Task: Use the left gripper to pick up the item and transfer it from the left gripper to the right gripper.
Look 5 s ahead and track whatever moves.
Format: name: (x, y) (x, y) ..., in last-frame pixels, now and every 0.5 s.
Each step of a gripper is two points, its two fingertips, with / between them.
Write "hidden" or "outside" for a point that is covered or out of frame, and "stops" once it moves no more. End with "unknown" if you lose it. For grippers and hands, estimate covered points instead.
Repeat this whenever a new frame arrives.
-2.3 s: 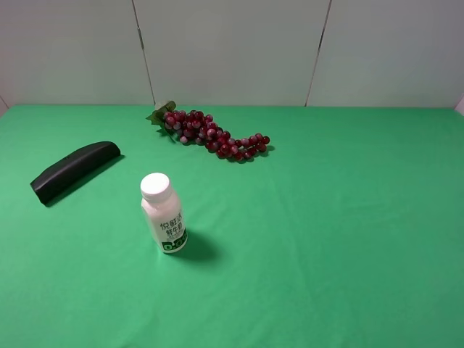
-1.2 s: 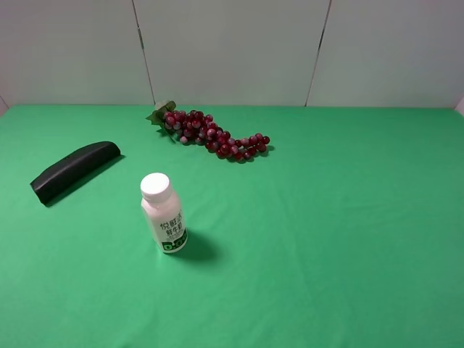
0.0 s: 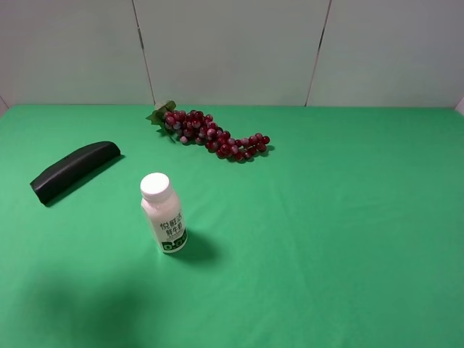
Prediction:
black leather glasses case: (75, 171) (75, 171) (75, 171) (75, 171) (76, 171) (77, 171) (77, 170) (70, 156) (57, 131) (81, 117) (124, 105)
left gripper: outside (46, 159)/(17, 142) (51, 171)/(24, 154) (65, 178)/(40, 163) (70, 179)/(50, 165) (69, 180)/(53, 167) (69, 181)/(56, 168) (60, 169)/(49, 156) (46, 149)/(34, 134) (67, 140)/(56, 123) (107, 129)/(96, 112)

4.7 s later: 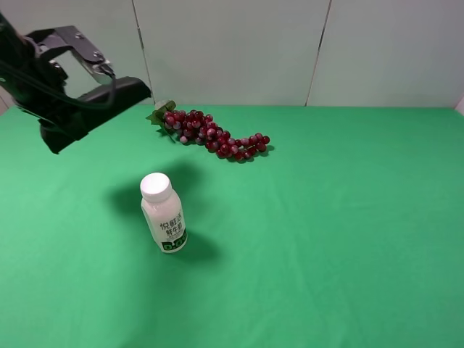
black leather glasses case: (95, 112) (146, 99) (197, 85) (224, 82) (231, 91) (232, 99) (234, 105) (233, 110) (230, 117) stops
left gripper: (80, 136)/(68, 119) (128, 123)/(117, 106) (177, 110)/(167, 93) (200, 107)/(191, 91) (204, 117)/(197, 100) (202, 124)/(197, 106) (201, 129)/(197, 111) (200, 131)/(197, 114) (197, 132)/(194, 114) stops
right gripper: outside outside outside outside (414, 133)/(442, 150) (350, 101)/(388, 125) (305, 80)/(334, 108) (260, 80)/(286, 106) (249, 97)/(269, 115) (252, 99)/(262, 110) (252, 99)/(261, 110)

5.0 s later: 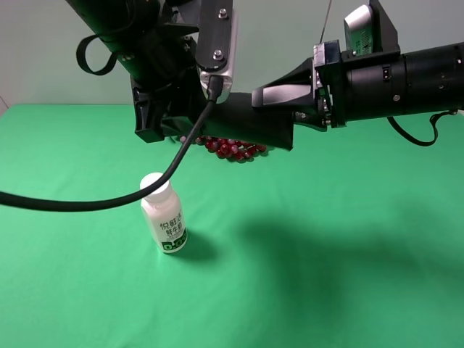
black leather glasses case: (228, 120) (230, 127) (230, 126) (229, 122) (229, 122) (231, 122) (235, 120) (240, 118) (245, 119) (253, 122) (296, 127)
left gripper: (196, 133)/(194, 113) (199, 144)/(199, 105) (182, 97)/(176, 89) (96, 8)/(111, 90) (0, 15)/(28, 88) outside outside outside outside outside outside
right gripper: (252, 99)/(261, 109) (254, 104)/(258, 109) (254, 103)/(258, 108) (253, 99)/(257, 104) (253, 99)/(257, 104) (253, 98)/(258, 104) (256, 98)/(260, 103) (259, 96)/(263, 101) (263, 98)/(267, 103) (268, 102)/(273, 107) (307, 110)/(311, 112)

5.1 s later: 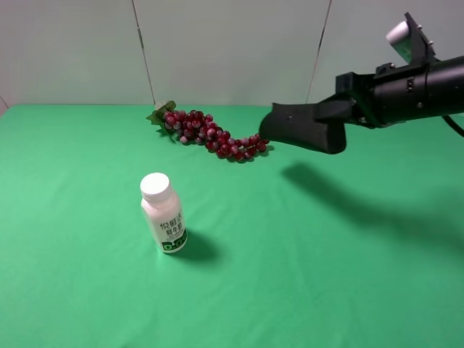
black leather glasses case: (304, 128) (344, 140) (356, 158) (366, 177) (355, 189) stops
right gripper: (314, 111)/(318, 113) (351, 125)/(355, 127) (358, 144)/(363, 146) (365, 162)/(371, 165) (349, 178)/(372, 182) (342, 160)/(371, 165) (367, 124)/(394, 125) (423, 118)/(449, 120) outside outside outside

